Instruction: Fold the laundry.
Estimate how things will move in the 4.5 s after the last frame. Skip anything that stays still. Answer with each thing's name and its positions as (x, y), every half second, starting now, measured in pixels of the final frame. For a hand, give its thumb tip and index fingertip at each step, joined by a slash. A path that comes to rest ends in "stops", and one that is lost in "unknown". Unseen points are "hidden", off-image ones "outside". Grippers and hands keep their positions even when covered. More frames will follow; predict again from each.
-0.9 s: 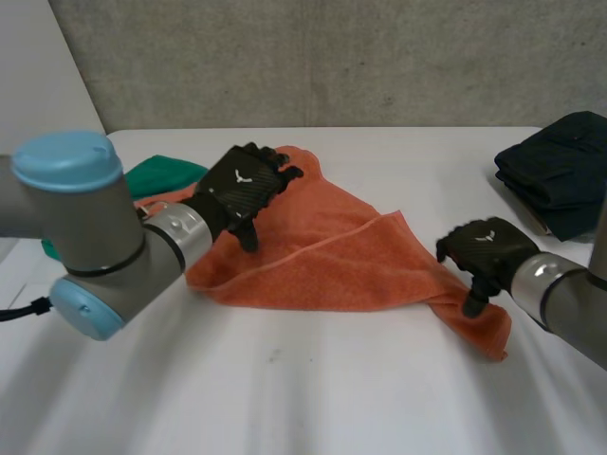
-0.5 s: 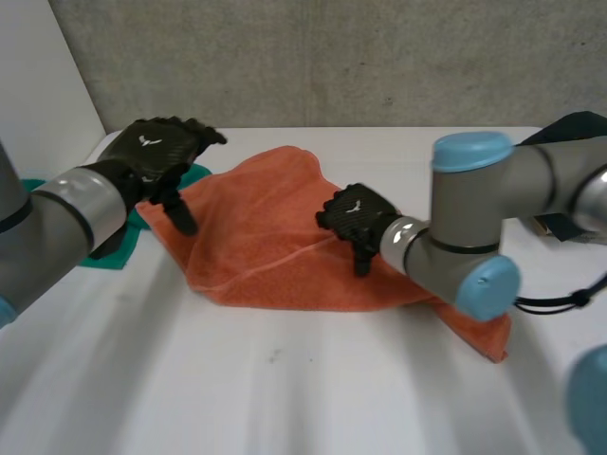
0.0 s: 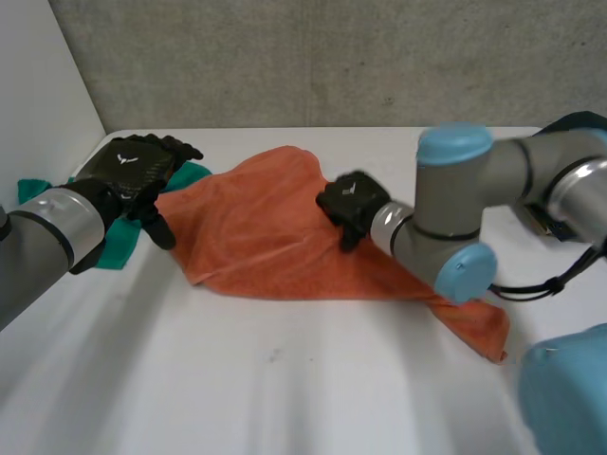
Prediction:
orange towel: (314, 239) (314, 243) (315, 247) (324, 233) (320, 205) (313, 200) (306, 209) (299, 218) stops
left robot hand: (168, 245)/(201, 156) (169, 253)/(201, 171) (169, 262)/(200, 186) (160, 264)/(189, 193) (144, 218)/(155, 182) (138, 204)/(143, 182) (139, 212)/(145, 190) (140, 219)/(147, 198) (130, 199)/(133, 179) (129, 202)/(132, 183)
right robot hand: (345, 247)/(321, 204) (355, 272)/(326, 233) (366, 297)/(332, 262) (355, 189)/(321, 152) (408, 105)/(394, 74) (432, 125)/(421, 94) (437, 214)/(418, 178) (442, 302)/(414, 262) (466, 288)/(451, 249) (469, 281)/(456, 256)

